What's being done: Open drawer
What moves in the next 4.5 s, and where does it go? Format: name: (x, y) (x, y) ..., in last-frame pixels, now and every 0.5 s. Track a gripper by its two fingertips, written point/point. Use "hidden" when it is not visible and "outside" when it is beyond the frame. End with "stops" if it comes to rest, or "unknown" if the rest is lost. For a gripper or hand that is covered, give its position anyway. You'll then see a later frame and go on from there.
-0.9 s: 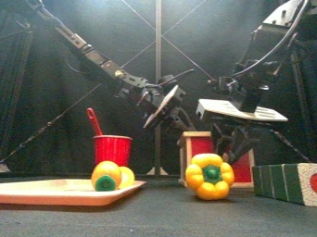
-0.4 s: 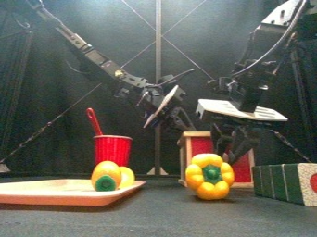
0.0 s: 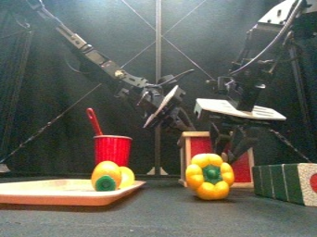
red drawer with wooden knob: (219, 160) (222, 160) (227, 159) stops
green striped block: (287, 183) (287, 183) (287, 183) (289, 183) (294, 184) stops
right gripper: (218, 159)/(229, 161) (222, 159)/(234, 161) (228, 160)/(241, 162) (233, 162)/(244, 163) (237, 162)/(243, 164) (233, 159)/(245, 160) (230, 157)/(242, 159) (230, 151)/(247, 153) (219, 153)/(244, 156) (218, 159)/(244, 163)

